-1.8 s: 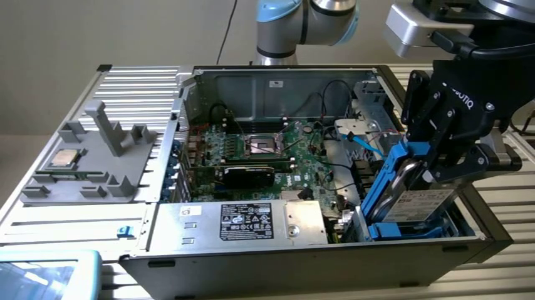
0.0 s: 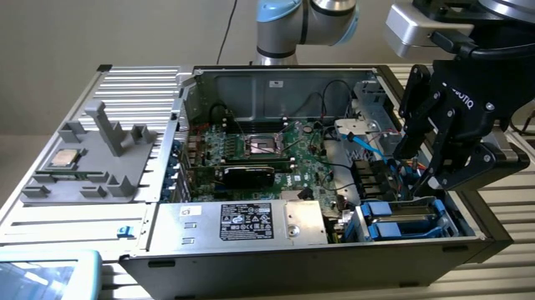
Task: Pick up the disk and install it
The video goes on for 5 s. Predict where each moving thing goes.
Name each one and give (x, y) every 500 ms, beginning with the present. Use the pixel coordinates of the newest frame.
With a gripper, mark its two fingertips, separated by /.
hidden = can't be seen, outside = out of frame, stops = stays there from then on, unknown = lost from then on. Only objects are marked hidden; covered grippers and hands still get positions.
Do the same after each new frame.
gripper: (404, 158)/(422, 191) (404, 158)/(422, 191) (404, 158)/(422, 191) (417, 157)/(437, 190) (432, 156)/(453, 189) (438, 154)/(459, 185) (438, 153)/(458, 182) (432, 153)/(451, 181) (430, 155)/(446, 184) stops

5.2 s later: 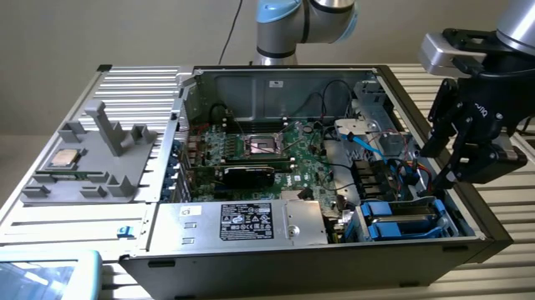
gripper: (430, 156)/(442, 184) (427, 154)/(439, 182) (423, 154)/(434, 181) (418, 154)/(428, 180) (413, 154)/(423, 180) (412, 155)/(420, 181) (413, 156)/(418, 182) (413, 156)/(417, 182) (410, 157)/(413, 182) stops

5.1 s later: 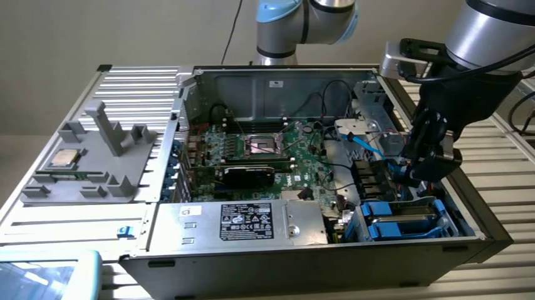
gripper: (409, 157)/(410, 182) (409, 157)/(410, 182) (409, 161)/(409, 179) (409, 164)/(409, 177) (410, 161)/(410, 174) (411, 160)/(412, 173) (408, 163)/(408, 176) (409, 168)/(410, 181) stops

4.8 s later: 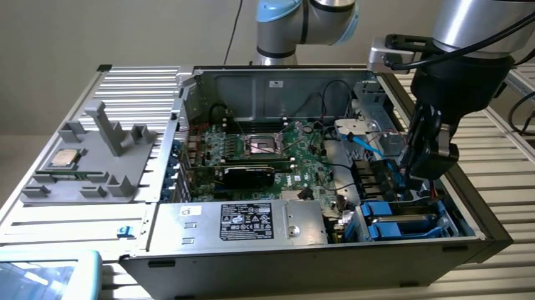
gripper: (410, 170)/(411, 184) (413, 163)/(415, 180) (420, 152)/(422, 169) (427, 143)/(430, 160) (429, 144)/(432, 162) (429, 144)/(432, 162) (429, 144)/(432, 162) (429, 144)/(432, 162) (430, 148)/(433, 166) (431, 153)/(434, 172) (426, 150)/(428, 171)

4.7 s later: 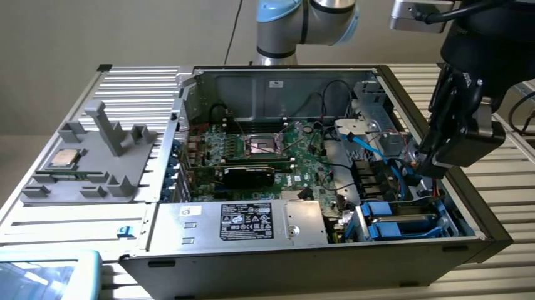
gripper: (429, 153)/(432, 173) (423, 148)/(425, 168) (417, 149)/(419, 170) (416, 153)/(418, 174) (417, 154)/(420, 176) (416, 154)/(421, 176) (415, 154)/(423, 177) (419, 154)/(429, 177) (426, 154)/(436, 177) (427, 155)/(437, 178) (433, 161)/(444, 185)

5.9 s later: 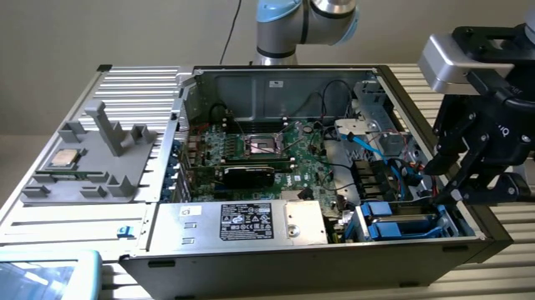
gripper: (435, 173)/(445, 198) (441, 173)/(452, 198) (441, 173)/(453, 198) (441, 174)/(453, 199) (439, 176)/(450, 201) (435, 180)/(447, 205) (432, 183)/(444, 208) (428, 185)/(441, 209) (425, 186)/(439, 210) stops

